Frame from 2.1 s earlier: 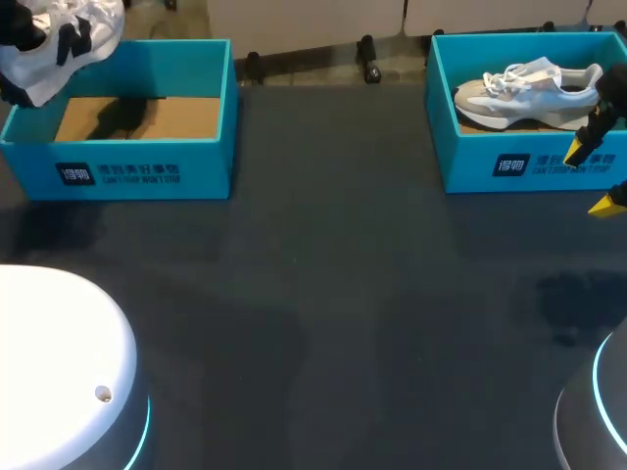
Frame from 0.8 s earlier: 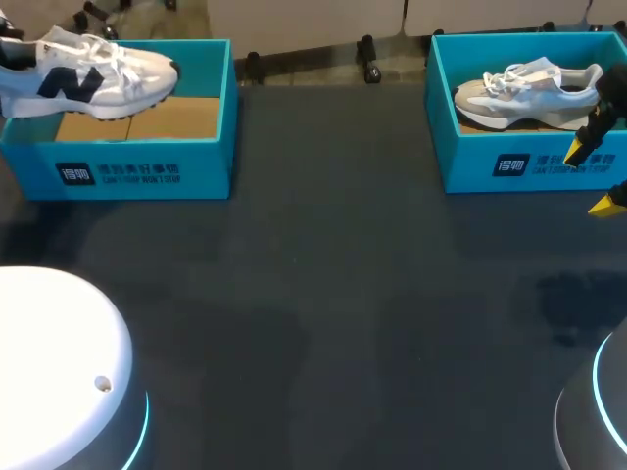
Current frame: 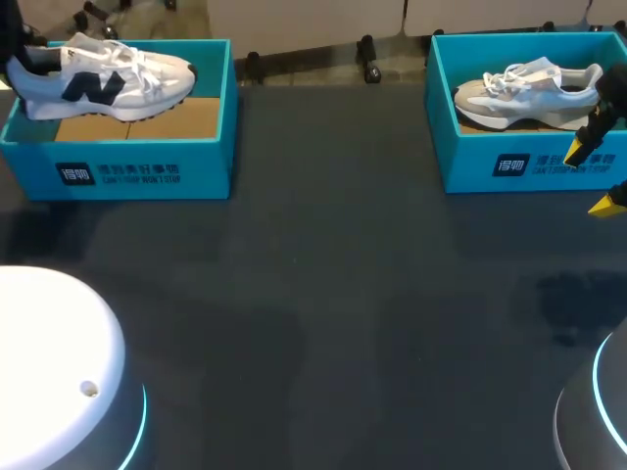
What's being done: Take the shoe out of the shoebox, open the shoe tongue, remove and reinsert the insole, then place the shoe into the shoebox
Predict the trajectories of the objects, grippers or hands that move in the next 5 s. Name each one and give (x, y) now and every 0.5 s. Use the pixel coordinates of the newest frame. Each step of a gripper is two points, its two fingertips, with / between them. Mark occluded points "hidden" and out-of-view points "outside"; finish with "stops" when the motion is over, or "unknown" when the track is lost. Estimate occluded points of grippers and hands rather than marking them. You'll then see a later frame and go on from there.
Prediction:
white sneaker with black logo: (101, 80) (111, 91) (121, 100) (125, 110) (124, 122) (122, 135) (121, 142) stops
robot's left gripper: (22, 84)/(11, 83) (36, 93)/(26, 92) (48, 102)/(39, 102) (54, 117)/(45, 116) (52, 129)/(42, 128) (52, 141)/(42, 140) (53, 150)/(44, 148) (62, 151)/(39, 146) (76, 135)/(31, 129) (72, 106)/(24, 106) (58, 98)/(7, 101)
robot's right gripper: (593, 214)/(570, 169) (593, 214)/(570, 169) (593, 214)/(570, 169) (593, 215)/(570, 169) (593, 215)/(570, 169) (593, 214)/(570, 169) (593, 214)/(570, 169) (593, 214)/(570, 169) (593, 214)/(570, 169) (593, 214)/(570, 169) outside/(622, 146)

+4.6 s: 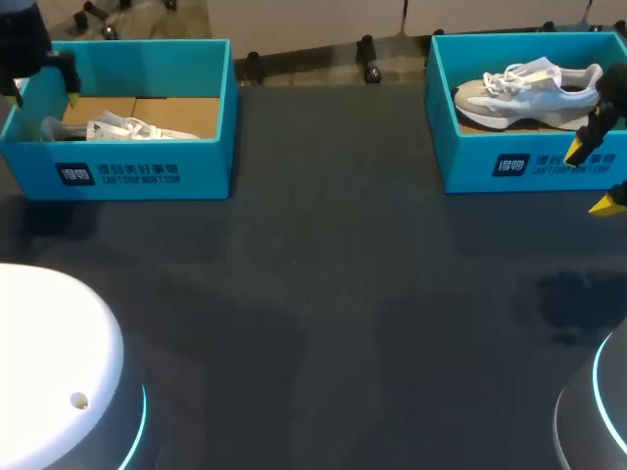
robot's left gripper: (71, 103)/(22, 106) (56, 102)/(5, 103) (48, 118)/outside (41, 125)/outside stops
robot's right gripper: (594, 214)/(571, 168) outside outside outside outside outside outside (615, 44)/outside (594, 50)/outside (594, 55)/outside (592, 59)/outside

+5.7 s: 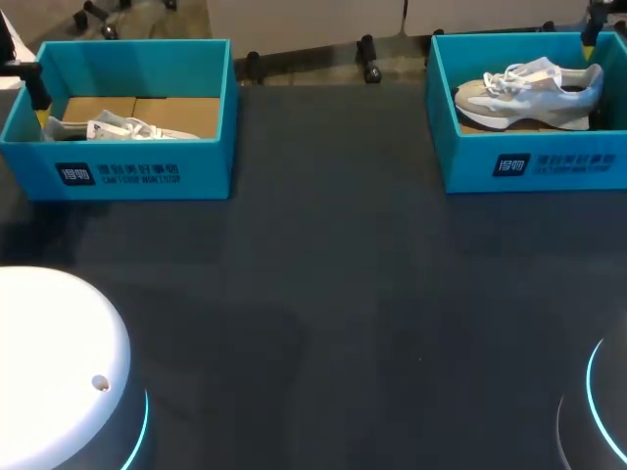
white and beige sneaker: (530, 96) (530, 96) (530, 96) (530, 96) (530, 96) (530, 96) (530, 96) (527, 95) (537, 75) (548, 47) (555, 25)
robot's right gripper: (588, 58)/outside (588, 70)/(612, 69) (588, 76)/(613, 75) (587, 86)/(611, 85) (582, 94)/(608, 94) (574, 100)/(606, 100) (574, 105)/(600, 105) (586, 105)/(593, 105) (598, 87)/(606, 87) (618, 51)/(625, 51) outside

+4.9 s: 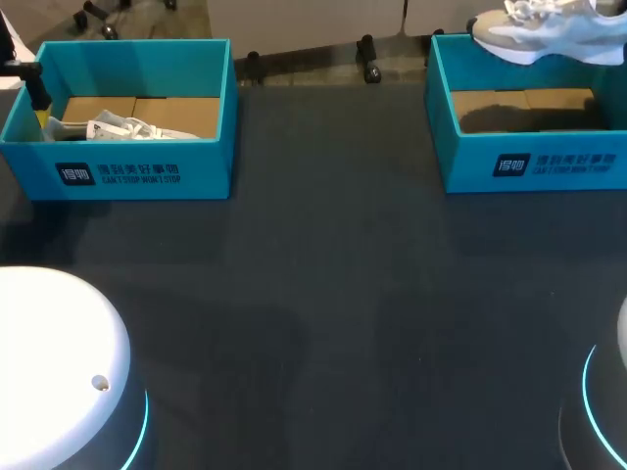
white and beige sneaker: (555, 27) (556, 20) (554, 21) (536, 29) (502, 48) (463, 75) (430, 108) (400, 142) (354, 186) (329, 225) (318, 243)
robot's right gripper: outside outside outside (615, 34)/(625, 33) (583, 50)/(593, 49) (544, 83)/(554, 82) (515, 111)/(525, 110) (488, 141)/(498, 140) (448, 184)/(459, 183) (422, 236)/(433, 235) (418, 246)/(429, 246)

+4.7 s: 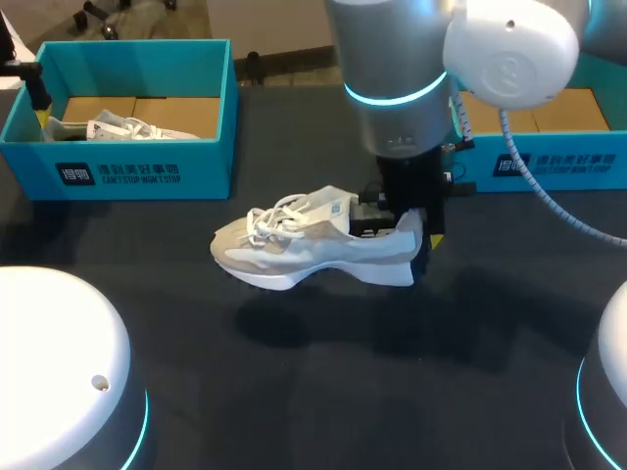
white and beige sneaker: (318, 243) (317, 243) (327, 258) (332, 277) (334, 294) (335, 299) stops
robot's right gripper: (419, 246)/(430, 245) (418, 246)/(429, 246) (424, 251)/(434, 250) (423, 274)/(433, 273) (421, 288)/(431, 287) (419, 294)/(429, 293) (419, 298)/(434, 296) (395, 293)/(448, 285) (399, 263)/(454, 249) (408, 265)/(463, 252) (403, 258)/(456, 239)

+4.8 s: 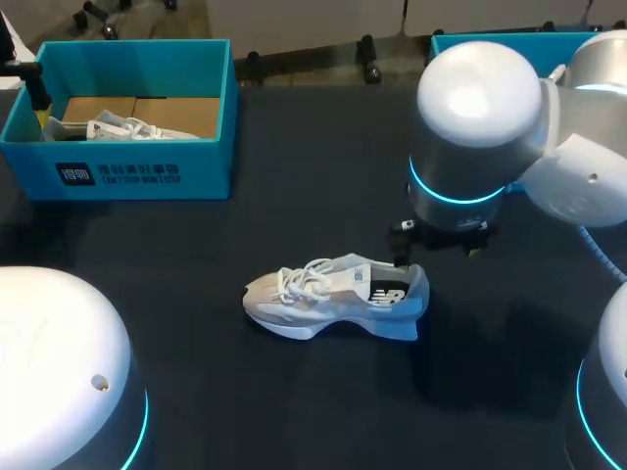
robot's right gripper: (408, 265)/(463, 252) (406, 257)/(450, 226) (425, 253)/(448, 206) (440, 267)/(434, 212) (450, 270)/(433, 215) (456, 283)/(444, 229) (464, 295)/(460, 243) (472, 317)/(469, 266) (472, 326)/(471, 276) (468, 325)/(469, 276) (465, 319)/(468, 271)

